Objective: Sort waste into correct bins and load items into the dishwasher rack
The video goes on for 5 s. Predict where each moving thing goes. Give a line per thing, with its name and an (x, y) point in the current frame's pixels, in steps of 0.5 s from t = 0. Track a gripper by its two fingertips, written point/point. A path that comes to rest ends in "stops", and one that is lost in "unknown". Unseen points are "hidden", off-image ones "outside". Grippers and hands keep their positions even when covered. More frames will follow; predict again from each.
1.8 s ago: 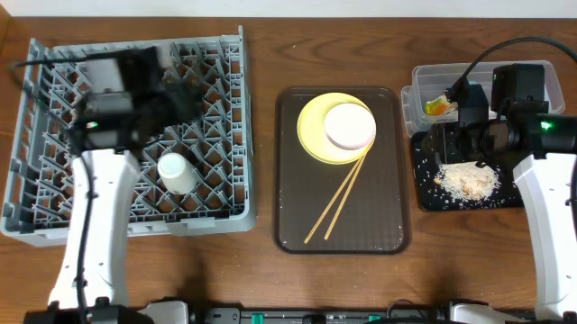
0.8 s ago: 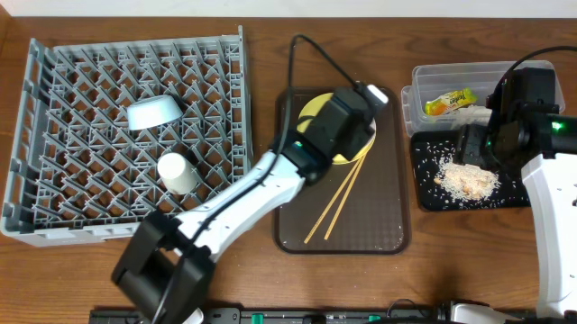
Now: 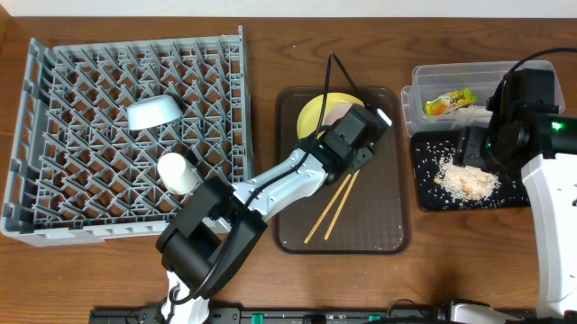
pink bowl: (349, 126) (349, 126) (334, 123) (304, 93) (266, 69) (210, 72) (203, 82) (191, 95) (189, 123) stops
robot's left gripper: (351, 131)/(365, 148) (358, 143)/(369, 157) (355, 144)/(356, 145) (351, 133)/(352, 133) (262, 64)/(262, 64) (216, 62)/(216, 62) (195, 66)/(195, 65) (169, 76)/(172, 63) (161, 73)/(166, 58) (206, 95)/(227, 90) (292, 161)/(314, 170)

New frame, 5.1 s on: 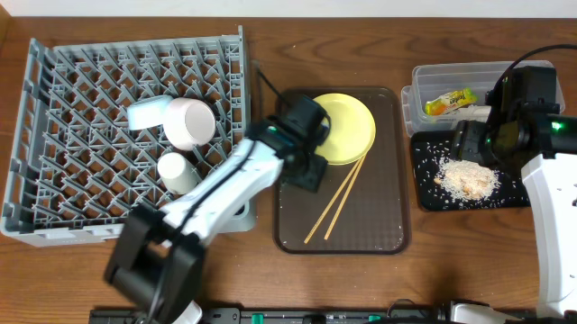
wooden chopstick: (334, 199) (334, 199) (334, 199) (330, 199) (326, 200) (309, 186) (253, 130) (245, 138) (238, 146) (232, 152) (232, 152)
robot's left gripper: (297, 171)/(319, 181) (318, 197)/(336, 211) (318, 196)/(336, 210) (317, 197)/(332, 209) (325, 204)/(326, 204) (319, 194)/(320, 194) (239, 131)/(240, 131) (224, 144)/(242, 145) (300, 153)/(317, 161) (340, 199)/(354, 211) (344, 206)/(347, 209)

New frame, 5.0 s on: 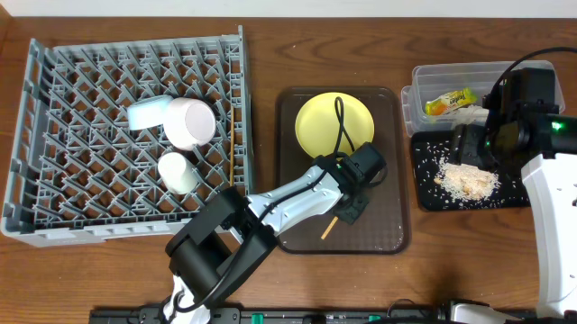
wooden chopstick: (350, 195) (350, 183) (247, 104) (239, 128) (240, 140) stops
yellow plate: (334, 128) (334, 128) (334, 128) (334, 128) (334, 128) (334, 128) (334, 128) (314, 109) (293, 90) (229, 86) (227, 91)
robot's left gripper: (344, 206)/(347, 209) (341, 192)/(343, 193) (242, 119)/(243, 119) (229, 134)/(241, 135) (262, 103)/(283, 109) (341, 137)/(358, 153) (342, 149)/(358, 165) (343, 158)/(344, 158) (327, 109)/(328, 110) (244, 75)/(245, 75) (233, 77)/(233, 77)

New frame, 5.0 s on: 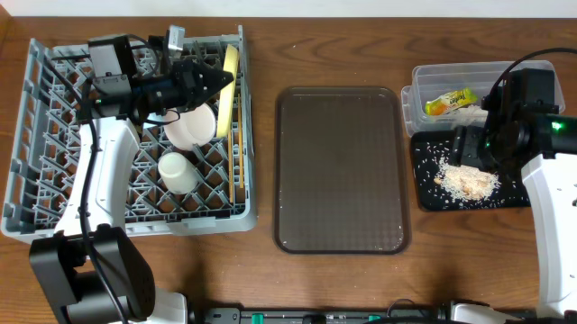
yellow plate: (227, 91) (230, 86) (228, 103) (237, 102) stops
robot's left gripper: (233, 77)/(233, 77) (231, 68)/(231, 67) (213, 84)/(223, 76) (180, 91)/(207, 81) (149, 171)/(185, 159) (151, 184)/(197, 183) (148, 202)/(197, 204) stops
robot's right gripper: (453, 153)/(492, 162) (453, 153)/(493, 162) (453, 153)/(492, 162) (437, 120)/(477, 126) (405, 135)/(446, 136) (421, 145)/(470, 144) (430, 181)/(483, 181) (431, 191)/(483, 191) (440, 177)/(496, 176) (424, 183)/(475, 181) (422, 185)/(472, 182)

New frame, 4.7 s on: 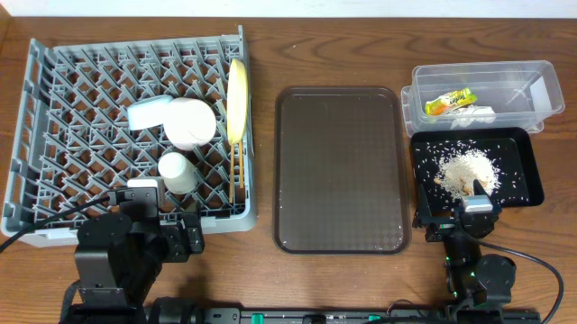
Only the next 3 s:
robot's left gripper: (147, 202)/(197, 204) (147, 202)/(197, 204) (147, 203)/(197, 204) (160, 198)/(206, 199) (163, 184)/(207, 184) stops

